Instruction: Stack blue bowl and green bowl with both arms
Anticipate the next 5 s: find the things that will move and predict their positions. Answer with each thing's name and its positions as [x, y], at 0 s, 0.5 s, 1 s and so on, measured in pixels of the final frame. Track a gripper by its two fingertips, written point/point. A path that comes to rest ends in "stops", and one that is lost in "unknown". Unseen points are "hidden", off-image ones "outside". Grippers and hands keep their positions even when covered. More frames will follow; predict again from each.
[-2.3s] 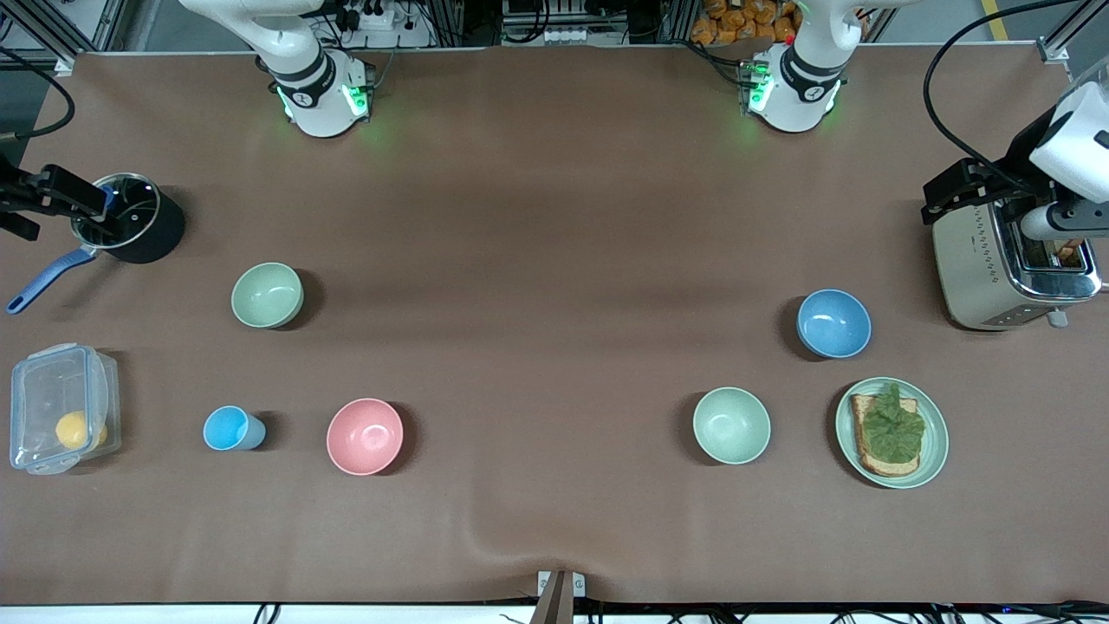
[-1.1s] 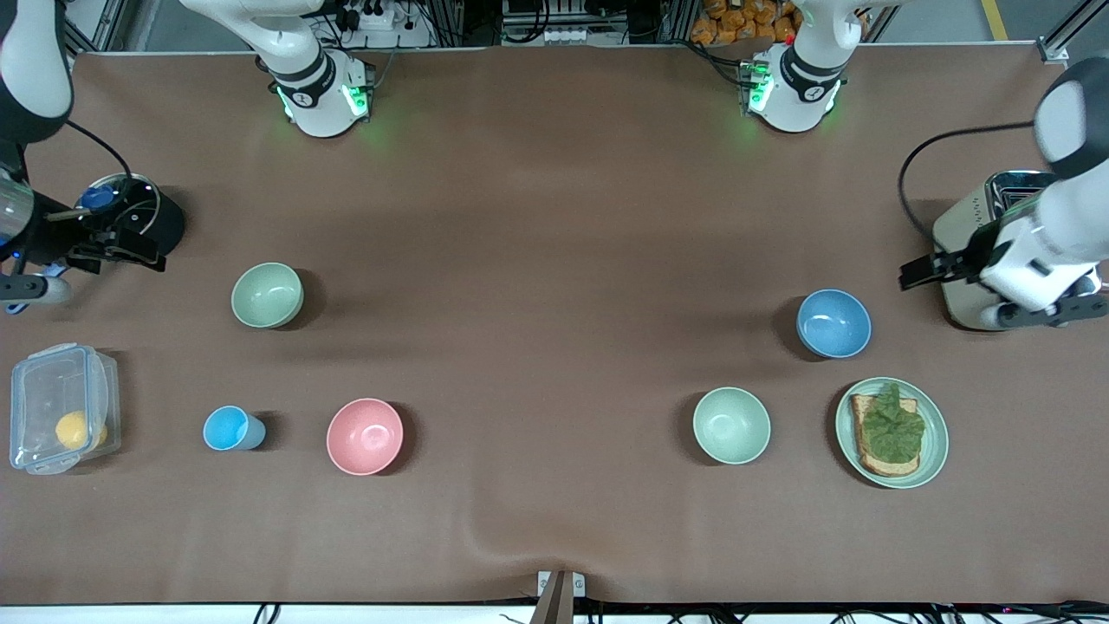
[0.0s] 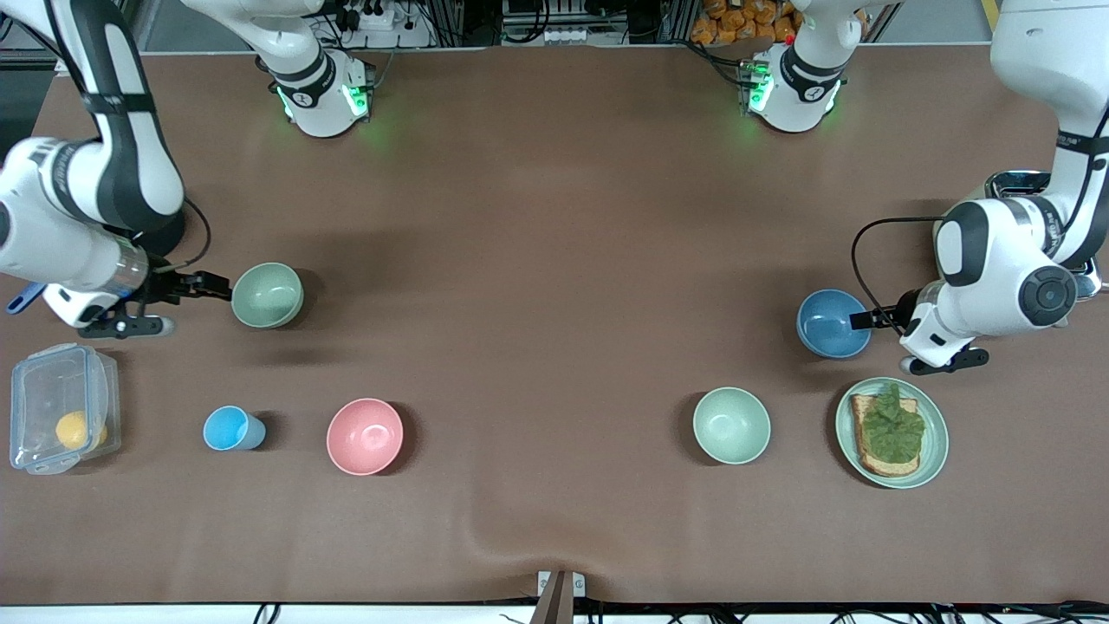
green bowl: [267, 295] [267, 295] [267, 295] [267, 295] [275, 294] [295, 293] [318, 290] [375, 283] [452, 280] [524, 276] [566, 276]
blue bowl: [834, 324] [834, 324] [834, 325] [834, 325] [835, 328] [838, 332] [841, 336] [847, 341] [849, 344] [838, 345] [817, 340]
robot's left gripper: [855, 322]/[900, 314] [849, 324]/[889, 317] [850, 323]/[881, 317] [857, 321]/[868, 319] [862, 321]/[864, 321] [866, 327]/[868, 326] [871, 331]/[874, 330] [879, 335]/[881, 335] [883, 341]/[885, 340] [871, 342]/[873, 342] [851, 337]/[854, 337]
robot's right gripper: [178, 300]/[227, 296] [189, 305]/[233, 299] [218, 303]/[250, 299] [229, 304]/[255, 300] [244, 302]/[246, 302] [263, 297]/[265, 297] [292, 290]/[294, 290] [348, 277]/[351, 278] [426, 270]/[428, 271] [501, 261]/[502, 263] [547, 262]/[549, 263]

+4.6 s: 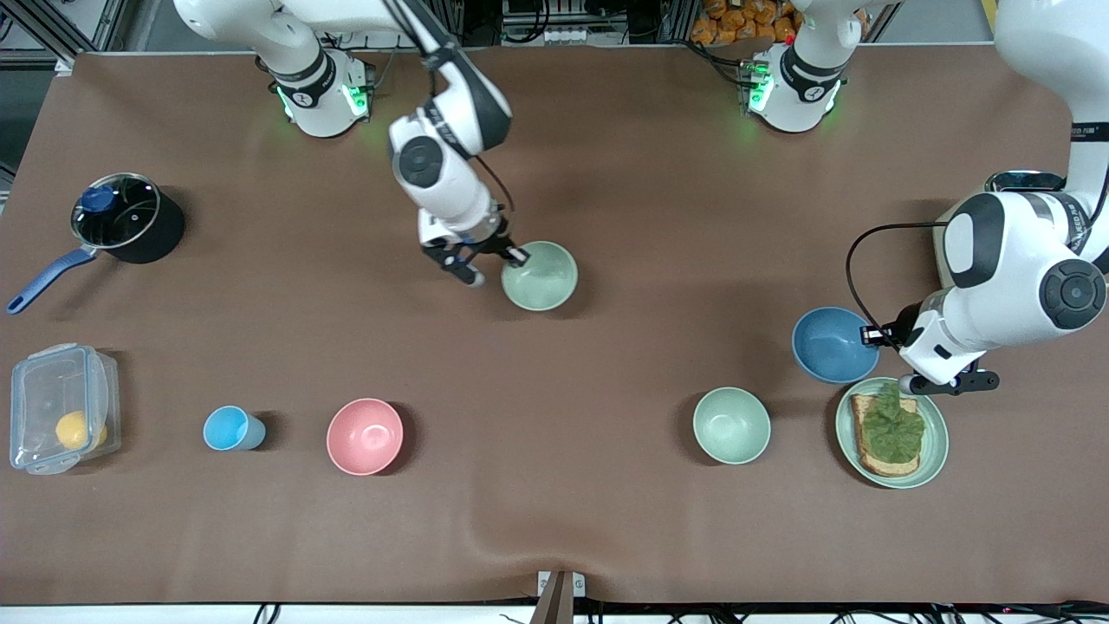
green bowl: [539, 276] [571, 276] [575, 276] stops
blue bowl: [835, 345] [812, 339] [787, 330] [755, 314] [722, 299] [690, 288] [660, 279] [634, 273] [607, 267] [589, 268] [584, 271]
robot's left gripper: [869, 341]/[871, 341] [847, 337]/[849, 337] [820, 327]/[823, 327] [786, 308]/[789, 308] [757, 293]/[760, 293] [721, 280]/[723, 279] [693, 274]/[696, 274] [662, 267]/[665, 266] [637, 262]/[640, 261] [617, 260]/[619, 259] [615, 265]/[617, 265]
robot's right gripper: [516, 262]/[517, 263] [550, 262]/[551, 263] [553, 262]/[555, 263] [556, 260]/[563, 266] [543, 249]/[568, 272] [534, 251]/[557, 285] [504, 273]/[518, 313] [512, 277]/[521, 318] [525, 279]/[532, 318] stops

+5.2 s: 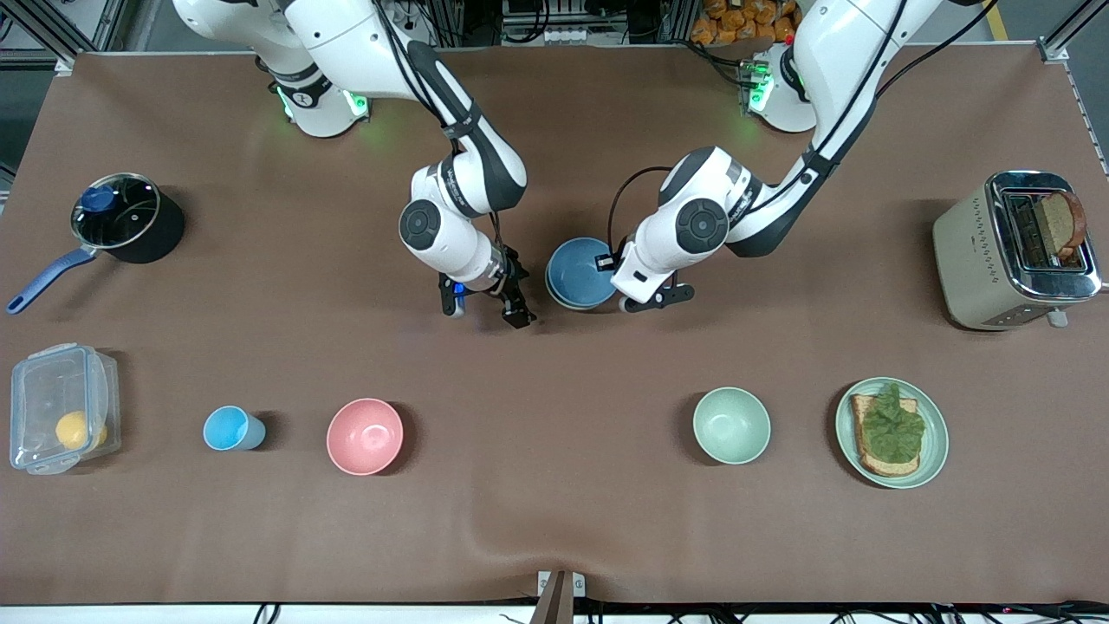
robot's left gripper: [614, 265]/[616, 264] [609, 262]/[611, 262] [608, 264]/[614, 263] [595, 277]/[628, 269] [658, 288]/[710, 274] [733, 291]/[787, 269] [779, 279]/[836, 255] [846, 279]/[907, 259] [868, 268]/[933, 251] [898, 248]/[969, 238] [908, 239]/[979, 231]
robot's right gripper: [525, 278]/[532, 318] [525, 278]/[532, 318] [525, 278]/[532, 318] [526, 274]/[533, 314] [474, 264]/[489, 307] [400, 252]/[422, 294] [346, 247]/[374, 288] [295, 251]/[328, 289] [223, 267]/[260, 303] [155, 264]/[198, 293] [94, 252]/[144, 268]

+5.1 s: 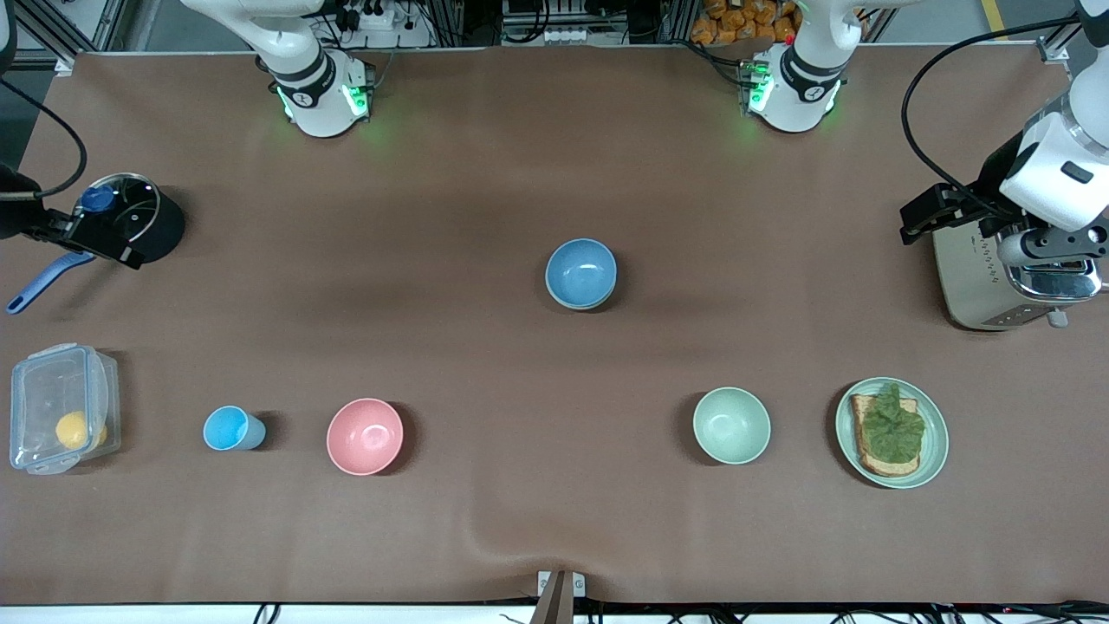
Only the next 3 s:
robot's right gripper: [88, 249]/[140, 263] [76, 224]/[134, 232] [75, 224]/[141, 231] [53, 240]/[117, 248] stops

